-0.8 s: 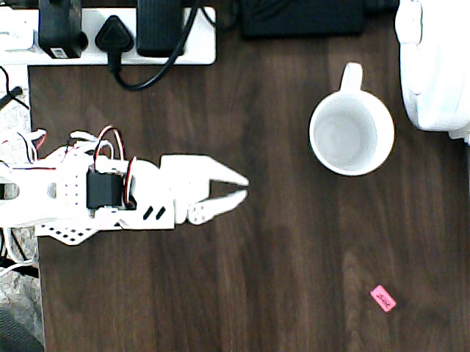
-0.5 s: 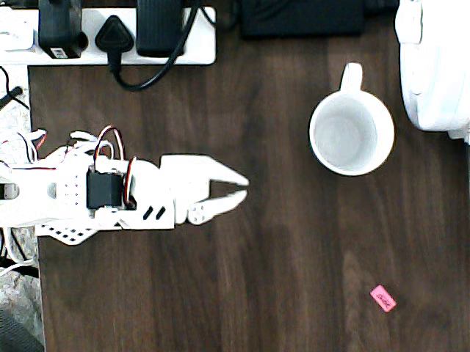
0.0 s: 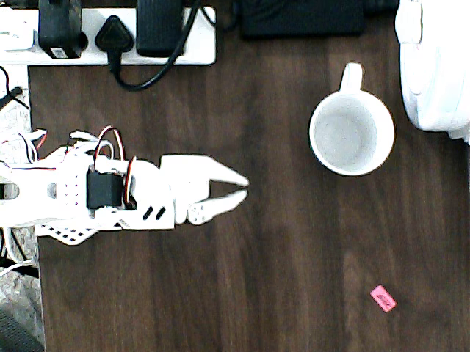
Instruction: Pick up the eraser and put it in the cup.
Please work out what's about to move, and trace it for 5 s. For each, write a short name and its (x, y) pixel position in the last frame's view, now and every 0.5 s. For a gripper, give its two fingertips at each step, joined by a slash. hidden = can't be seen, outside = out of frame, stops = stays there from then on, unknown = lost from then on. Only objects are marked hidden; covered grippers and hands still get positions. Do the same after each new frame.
pink eraser: (383, 298) (383, 298) (383, 298) (383, 298) (383, 298) (383, 298) (383, 298) (384, 298) (388, 295) (398, 279) (410, 221)
white robot gripper: (248, 183)/(247, 192) (248, 183)/(247, 192) (285, 212)/(280, 226) (321, 242)/(314, 260) (378, 280)/(361, 302) (394, 289)/(372, 308) (393, 294)/(371, 311) (393, 291)/(372, 309) (396, 286)/(377, 303) (401, 274)/(393, 286) (415, 213)/(409, 229)

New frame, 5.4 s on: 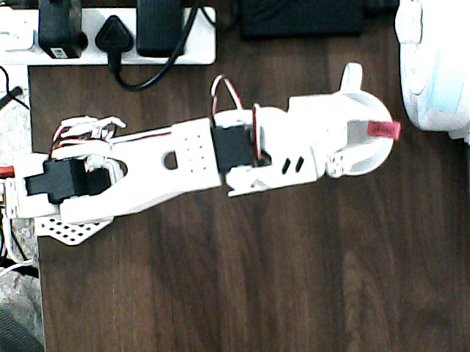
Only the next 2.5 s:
pink eraser: (383, 130) (364, 132) (344, 135) (336, 136) stops
white robot gripper: (388, 122)/(386, 137) (375, 118)/(373, 130) (363, 113)/(360, 124) (320, 140)/(318, 150) (266, 177)/(264, 187) (249, 174)/(247, 182)

